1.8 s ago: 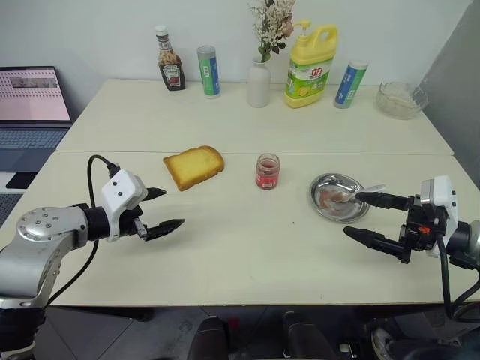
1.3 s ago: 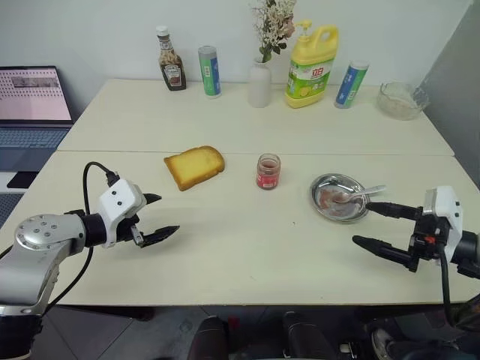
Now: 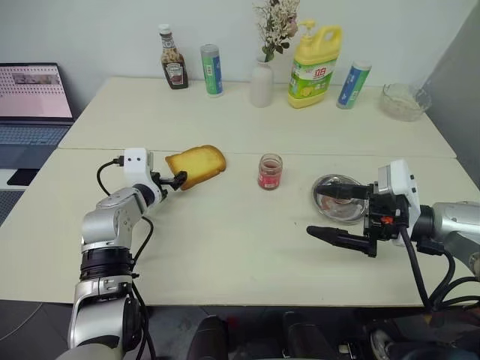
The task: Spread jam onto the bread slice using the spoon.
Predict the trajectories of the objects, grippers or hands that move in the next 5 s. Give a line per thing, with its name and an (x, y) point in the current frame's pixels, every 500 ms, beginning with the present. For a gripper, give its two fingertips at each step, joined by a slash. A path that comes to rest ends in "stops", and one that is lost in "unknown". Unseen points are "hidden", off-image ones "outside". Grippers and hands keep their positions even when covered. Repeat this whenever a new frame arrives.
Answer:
toasted bread slice: (194, 166) (204, 181) (217, 199) (241, 223) (245, 225) (248, 227) stops
metal spoon: (356, 193) (356, 193) (356, 193) (356, 193) (356, 193) (356, 193) (356, 193) (356, 193) (356, 193) (358, 191) (356, 173)
left gripper: (185, 173)/(179, 178) (195, 187)/(188, 190) (203, 204)/(195, 203) (225, 225)/(217, 221) (228, 233)/(214, 219) (232, 240)/(211, 218) (251, 235)/(240, 201) (284, 229)/(281, 187) (290, 229)/(286, 187) (289, 228)/(284, 187) (260, 213)/(250, 177)
right gripper: (307, 229)/(316, 189) (312, 234)/(320, 194) (319, 240)/(327, 200) (324, 254)/(331, 212) (324, 259)/(330, 217) (324, 265)/(329, 222) (356, 222)/(374, 207) (376, 188)/(397, 201) (372, 175)/(375, 184) (378, 175)/(380, 183) (382, 149)/(383, 159)

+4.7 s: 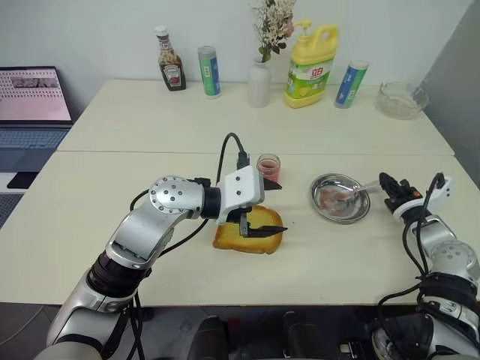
metal spoon: (359, 191) (346, 163) (301, 147) (278, 147) (272, 157) (269, 162) (271, 157) (272, 152) (274, 150) (275, 148) (279, 144)
left gripper: (288, 228)/(283, 187) (248, 206)/(235, 172) (233, 194)/(215, 165) stops
right gripper: (381, 175)/(383, 183) (370, 137)/(372, 147) (310, 117)/(313, 126) (277, 118)/(282, 127) (265, 136)/(270, 142) (261, 142)/(266, 149) (270, 135)/(274, 142) (279, 127)/(283, 136) (284, 124)/(286, 133) (285, 121)/(288, 130) (294, 117)/(296, 127)

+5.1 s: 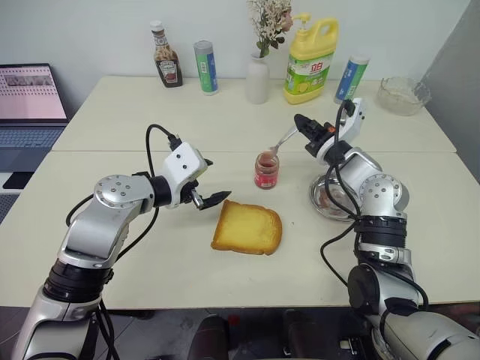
metal spoon: (280, 143) (282, 146) (266, 151) (238, 206) (248, 211) (260, 202) (257, 203) (248, 217) (254, 220) (247, 205) (238, 208)
left gripper: (232, 192)/(213, 163) (232, 191)/(214, 162) (218, 213)/(204, 181) (202, 248)/(192, 212) (207, 251)/(198, 214) (209, 248)/(201, 212) (211, 244)/(202, 207) (212, 240)/(204, 204) (211, 243)/(204, 207) (209, 247)/(202, 211) (206, 254)/(201, 218)
right gripper: (295, 116)/(298, 126) (303, 121)/(305, 130) (287, 121)/(289, 131) (242, 170)/(247, 179) (246, 181)/(251, 187) (257, 174)/(261, 181) (268, 173)/(272, 182) (265, 188)/(269, 198) (271, 192)/(274, 201) (265, 179)/(267, 188) (255, 181)/(258, 190)

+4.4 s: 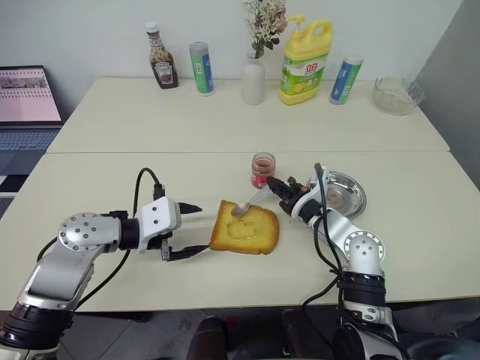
metal spoon: (248, 204) (240, 207) (231, 211) (245, 218) (261, 220) (255, 212) (264, 207) (275, 196) (336, 181) (359, 188) (361, 192)
left gripper: (210, 245)/(203, 209) (207, 253)/(201, 216) (204, 260)/(199, 223) (203, 263)/(199, 225) (203, 262)/(199, 223) (204, 258)/(201, 220) (207, 253)/(202, 216) (221, 241)/(215, 201) (254, 232)/(250, 190) (277, 229)/(271, 186) (282, 224)/(275, 183)
right gripper: (267, 178)/(269, 187) (257, 180)/(260, 189) (248, 182)/(251, 191) (260, 189)/(264, 198) (275, 192)/(279, 201) (271, 183)/(274, 192) (279, 176)/(283, 186) (291, 164)/(295, 174) (361, 154)/(363, 164) (383, 169)/(384, 178) (377, 177)/(390, 182)

